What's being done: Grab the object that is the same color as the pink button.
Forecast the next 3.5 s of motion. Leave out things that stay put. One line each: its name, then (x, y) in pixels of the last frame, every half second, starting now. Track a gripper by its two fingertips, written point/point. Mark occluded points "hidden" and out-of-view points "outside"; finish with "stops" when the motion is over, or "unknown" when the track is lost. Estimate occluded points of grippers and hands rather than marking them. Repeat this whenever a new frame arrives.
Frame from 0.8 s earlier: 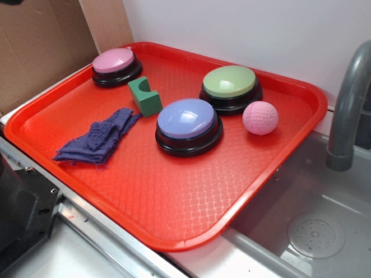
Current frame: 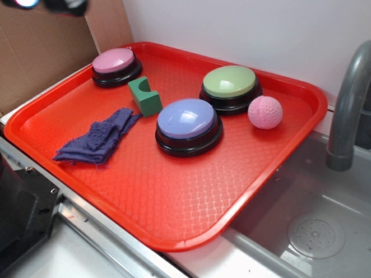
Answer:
pink golf ball: (265, 112) (266, 110) (266, 108) (266, 109) (266, 112) (266, 111) (263, 110) (227, 72)
robot's right gripper: (47, 10)/(86, 14) (162, 53)/(212, 50) (245, 83)/(297, 80) (272, 113)/(324, 102) (268, 118)/(305, 110) (271, 115)/(297, 112) (267, 112)/(291, 114) (237, 69)/(259, 72)

